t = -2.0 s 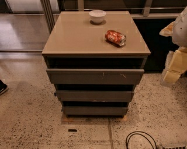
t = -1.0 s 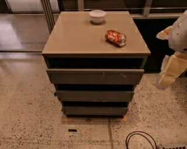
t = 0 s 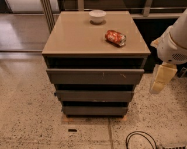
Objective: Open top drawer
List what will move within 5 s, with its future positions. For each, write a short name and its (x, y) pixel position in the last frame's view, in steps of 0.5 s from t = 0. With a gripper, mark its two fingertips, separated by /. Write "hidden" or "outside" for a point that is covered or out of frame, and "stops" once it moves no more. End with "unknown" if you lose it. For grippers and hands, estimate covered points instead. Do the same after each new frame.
robot gripper: (151, 45)/(153, 93) (146, 50)/(148, 96) (135, 58)/(137, 102) (129, 64)/(131, 107) (128, 67)/(132, 110) (132, 68)/(139, 115) (125, 68)/(131, 113) (124, 70)/(128, 112) (122, 72)/(121, 109) (120, 70)/(117, 105) (120, 71)/(118, 104)

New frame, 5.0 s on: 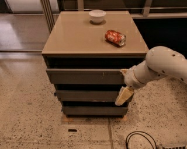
robot gripper: (120, 71)/(118, 104) (116, 68)/(112, 101) (112, 66)/(107, 97) (110, 64)/(104, 94) (111, 65)/(105, 95) (110, 66)/(104, 94) (107, 64)/(101, 91) (106, 65)/(100, 92) (107, 67)/(101, 94) (107, 68)/(101, 95) (106, 69)/(101, 96)

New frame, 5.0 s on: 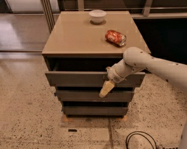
gray drawer: (95, 74) (95, 74) (95, 75) (95, 78) (95, 79) (95, 80) (95, 82) (95, 83) (95, 85) (95, 87) (95, 87)
robot gripper: (106, 69)/(101, 96) (106, 69)/(101, 97) (103, 71)/(101, 99) (103, 76)/(104, 106) (104, 78)/(105, 109) (105, 81)/(108, 112) (107, 84)/(110, 116) (106, 86)/(110, 119) (104, 91)/(112, 125) (103, 95)/(114, 130) (103, 97)/(115, 133)

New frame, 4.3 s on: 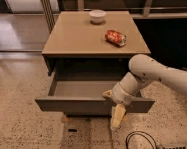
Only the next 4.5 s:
gray drawer: (95, 86) (95, 87) (95, 88) (95, 89) (95, 92) (95, 92) (95, 95) (95, 99) stops
robot gripper: (103, 95)/(113, 129) (103, 97)/(115, 132) (103, 98)/(116, 134) (103, 101)/(118, 138) (103, 106)/(122, 145) (103, 107)/(123, 148) (103, 113)/(125, 148) (105, 119)/(131, 148) (104, 122)/(129, 148) (103, 122)/(128, 148)

